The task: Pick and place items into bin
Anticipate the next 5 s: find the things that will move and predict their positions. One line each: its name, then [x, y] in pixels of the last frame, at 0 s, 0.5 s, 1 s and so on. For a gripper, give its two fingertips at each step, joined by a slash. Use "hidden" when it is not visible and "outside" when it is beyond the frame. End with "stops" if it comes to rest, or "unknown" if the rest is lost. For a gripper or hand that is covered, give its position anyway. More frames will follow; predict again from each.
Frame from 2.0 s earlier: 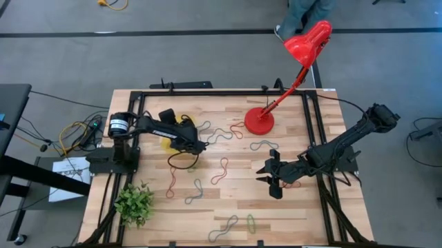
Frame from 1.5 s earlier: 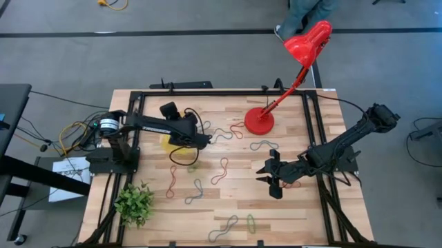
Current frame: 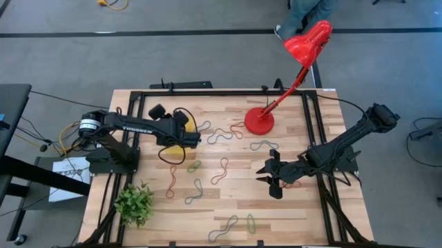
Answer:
robot's left gripper: [168, 116]/[168, 116] [168, 119]/[169, 120] [178, 133]/[181, 136] [188, 168]/[190, 172] [175, 177]/[177, 180] [173, 177]/[175, 179] [174, 176]/[176, 177] [180, 170]/[180, 170] [177, 135]/[177, 135] [171, 137]/[171, 137] [174, 138]/[174, 138]

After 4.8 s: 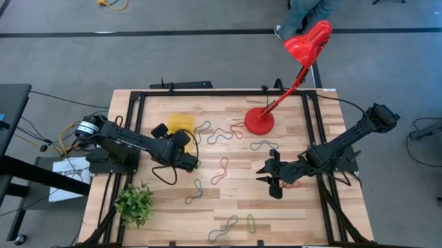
robot's left gripper: [175, 137]/[175, 137] [175, 141]/[175, 141] [178, 140]/[178, 140] [181, 142]/[183, 146] [214, 169]/[215, 175] [218, 170]/[219, 174] [218, 171]/[220, 176] [219, 172]/[219, 172] [210, 153]/[210, 153] [201, 135]/[201, 135] [175, 128]/[175, 128]
robot's right gripper: [256, 179]/[256, 174] [256, 179]/[256, 174] [256, 179]/[256, 174] [256, 179]/[256, 174] [254, 174]/[254, 169] [251, 169]/[252, 164] stops

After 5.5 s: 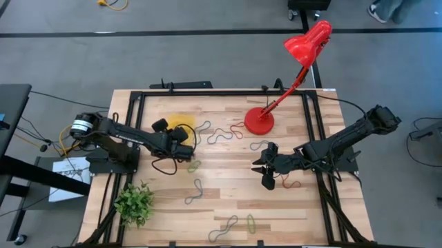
robot's left gripper: [174, 132]/[174, 132] [178, 134]/[180, 137] [217, 133]/[219, 137] [228, 124]/[231, 127] [234, 124]/[237, 126] [232, 125]/[234, 128] [232, 127]/[232, 127] [220, 121]/[220, 121] [191, 124]/[191, 124] [177, 133]/[177, 133] [176, 137]/[177, 138]

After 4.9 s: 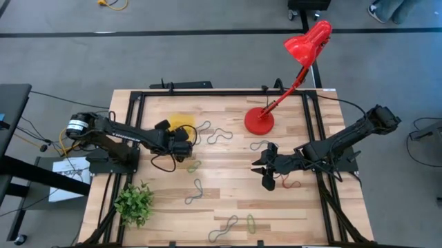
red rubber band: [290, 181] [290, 181] [290, 181] [290, 181] [290, 181] [290, 181] hidden hidden hidden [193, 140] [185, 141]
robot's left gripper: [176, 136]/[177, 137] [178, 139]/[179, 141] [206, 135]/[208, 137] [204, 136]/[205, 138] [203, 135]/[205, 138] [203, 135]/[205, 138] [203, 135]/[205, 138] [203, 135]/[205, 137] [193, 135]/[195, 138] [181, 139]/[183, 141] [179, 136]/[182, 139]
robot's right gripper: [251, 170]/[252, 165] [251, 169]/[251, 165] [247, 170]/[247, 165] [241, 159]/[242, 154] [253, 165]/[255, 161] [279, 179]/[282, 177] [285, 189]/[288, 186] [280, 188]/[281, 186] [254, 177]/[254, 177] [203, 145]/[203, 145] [175, 139]/[175, 139]

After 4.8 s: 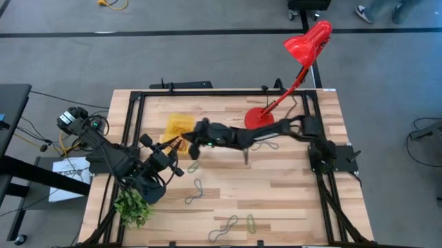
blue-gray rubber band: [264, 145] [264, 145] [264, 145] [264, 145] [264, 145] [264, 145] [264, 145] [262, 146] [244, 144] [207, 126] [182, 124]
robot's right gripper: [182, 136]/[182, 136] [174, 142]/[174, 141] [183, 146]/[184, 143] [228, 147]/[228, 144] [261, 149]/[262, 146] [268, 147]/[269, 144] [264, 143]/[266, 141] [264, 144]/[264, 144] [233, 142]/[233, 142] [195, 110]/[195, 110] [179, 117]/[179, 117]

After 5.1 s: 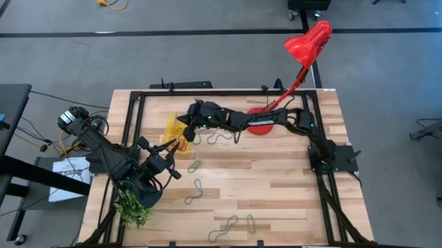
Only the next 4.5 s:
blue-gray rubber band: [178, 125] [180, 133] stops
blue-gray rubber band: [220, 136] [220, 136] [220, 136] [220, 136] [220, 136] [219, 136] [218, 135] [206, 136] [181, 134] [179, 135]
robot's right gripper: [177, 118]/[178, 118] [178, 127]/[179, 125] [202, 133]/[203, 130] [223, 131]/[224, 128] [224, 134]/[225, 132] [223, 137]/[224, 135] [221, 138]/[222, 136] [208, 136]/[208, 136] [174, 123]/[174, 122] [178, 132]/[179, 130]

